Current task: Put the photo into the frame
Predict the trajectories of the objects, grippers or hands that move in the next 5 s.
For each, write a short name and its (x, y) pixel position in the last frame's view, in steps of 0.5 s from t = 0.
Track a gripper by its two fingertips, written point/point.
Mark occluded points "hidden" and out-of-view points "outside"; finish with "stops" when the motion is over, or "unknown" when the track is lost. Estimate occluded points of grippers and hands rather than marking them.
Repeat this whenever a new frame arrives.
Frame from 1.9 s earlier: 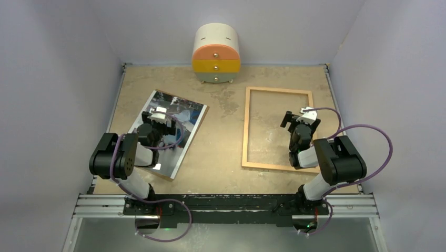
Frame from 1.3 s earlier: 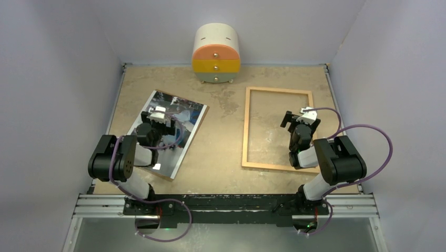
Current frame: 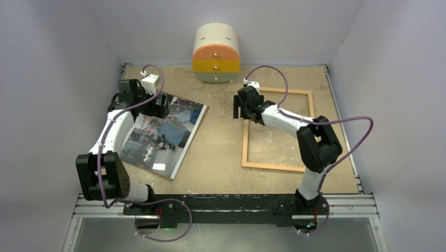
wooden picture frame: (279, 129) (279, 129) (277, 131) (258, 129) (235, 122) (220, 120) (223, 119) (226, 119) (231, 120) (237, 123) (243, 126)
robot's left gripper: (150, 106)/(169, 111) (152, 111)/(170, 117) (154, 112)/(171, 119) (159, 117)/(174, 124) (160, 113)/(175, 121) (170, 105)/(185, 115) (185, 89)/(200, 101) (205, 83)/(221, 97) (212, 81)/(228, 95) (202, 98)/(217, 112) (184, 117)/(198, 131)
robot's right gripper: (239, 113)/(255, 113) (242, 122)/(252, 122) (242, 124)/(245, 125) (226, 116)/(229, 117) (208, 99)/(211, 101) (204, 93)/(205, 95) (209, 95)/(211, 99) (222, 90)/(229, 98) (233, 92)/(240, 95) (258, 96)/(263, 97) (269, 112)/(274, 113)

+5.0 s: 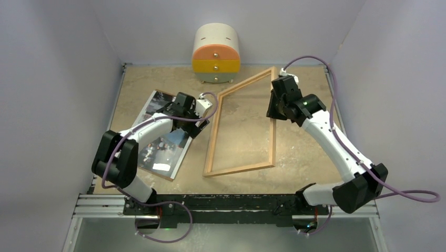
wooden picture frame: (243, 126) (244, 134) (244, 141) (242, 142) (240, 142) (244, 143) stops
robot's left gripper: (184, 118)/(197, 132) (187, 120)/(199, 134) (193, 121)/(204, 137) (191, 123)/(201, 140) (191, 123)/(201, 140) (195, 127)/(205, 144) (183, 107)/(196, 121) (119, 100)/(139, 106) (105, 114)/(123, 119) (99, 122)/(117, 128) (92, 119)/(111, 122)
robot's right gripper: (269, 113)/(274, 114) (274, 136)/(278, 136) (279, 142)/(283, 142) (274, 143)/(277, 143) (269, 145)/(277, 145) (265, 136)/(283, 137) (255, 124)/(275, 125) (200, 105)/(217, 107) (179, 138)/(195, 138) (180, 145)/(196, 147) (180, 138)/(195, 141)

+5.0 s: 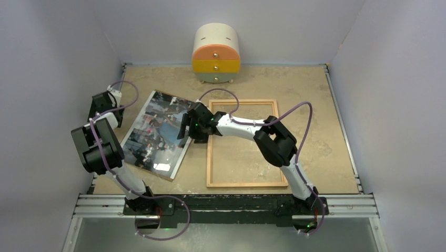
clear plastic sheet: (164, 134) (161, 133) (158, 132) (160, 132) (162, 132) (161, 132) (160, 131) (160, 131) (160, 131) (161, 130) (180, 132)
robot's left gripper: (92, 119)/(111, 123) (97, 123)/(115, 127) (103, 125)/(122, 129) (110, 131)/(127, 135) (104, 135)/(121, 138) (104, 133)/(120, 136) (106, 132)/(121, 136) (107, 132)/(122, 137) (107, 132)/(122, 137) (108, 131)/(124, 137) (109, 119)/(129, 127)
robot's right gripper: (180, 137)/(195, 141) (177, 135)/(191, 139) (175, 129)/(189, 136) (180, 129)/(193, 136) (186, 130)/(199, 137) (178, 135)/(190, 142) (177, 136)/(186, 144) (174, 131)/(181, 138) (171, 132)/(178, 139) (176, 138)/(177, 139) (191, 120)/(191, 120)

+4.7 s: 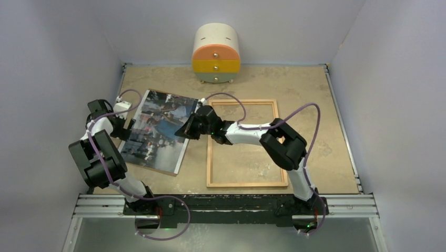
clear plastic sheet: (161, 130) (189, 133) (217, 135) (229, 142) (231, 143) (234, 143) (239, 143) (240, 143) (243, 143) stops
robot's left gripper: (108, 130)/(127, 137) (123, 114)/(142, 123) (156, 116)/(171, 129) (168, 125)/(181, 140) (168, 127)/(180, 142) (171, 126)/(184, 141) (174, 124)/(186, 139) (174, 123)/(186, 139) (176, 117)/(189, 132) (193, 122)/(205, 135) (202, 126)/(214, 138)
robot's right gripper: (177, 133)/(177, 133) (213, 121)/(213, 121) (244, 137)/(248, 138) (253, 138)/(270, 142) (251, 153)/(266, 158) (245, 158)/(257, 165) (243, 161)/(250, 169) (244, 157)/(244, 158) (255, 147)/(255, 147) (266, 154)/(266, 154) (264, 155)/(264, 155)

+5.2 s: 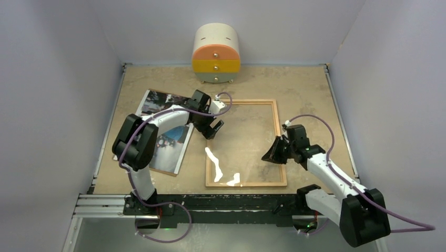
wooden picture frame: (245, 143) (236, 142) stops
clear plastic sheet: (243, 143) (235, 142) (232, 140) (230, 139) (231, 139) stops
robot's left gripper: (202, 124)/(213, 137) (196, 117)/(208, 129) (187, 112)/(201, 123) (174, 117)/(189, 128) (177, 124)/(191, 136) (179, 123)/(192, 136) (179, 123)/(192, 136) (181, 125)/(194, 138) stops
robot's right gripper: (262, 158)/(262, 158) (250, 162)/(250, 162) (245, 154)/(245, 154) (248, 148)/(248, 148) (249, 146)/(249, 146) (253, 148)/(253, 148) (252, 149)/(252, 149) (252, 149)/(252, 149) (249, 148)/(250, 148) (247, 145)/(258, 150) (249, 143)/(261, 146)

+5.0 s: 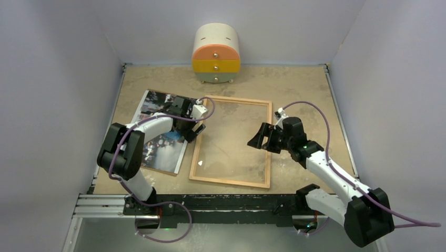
robot's right gripper: (249, 143)/(261, 146) (251, 139)/(264, 142) (252, 132)/(262, 136) (250, 130)/(255, 133) (252, 129)/(253, 129) (250, 127)/(251, 128) (249, 125)/(249, 126) (248, 126)/(250, 127) (247, 130)/(255, 133) (250, 131)/(263, 135) (252, 129)/(266, 134)

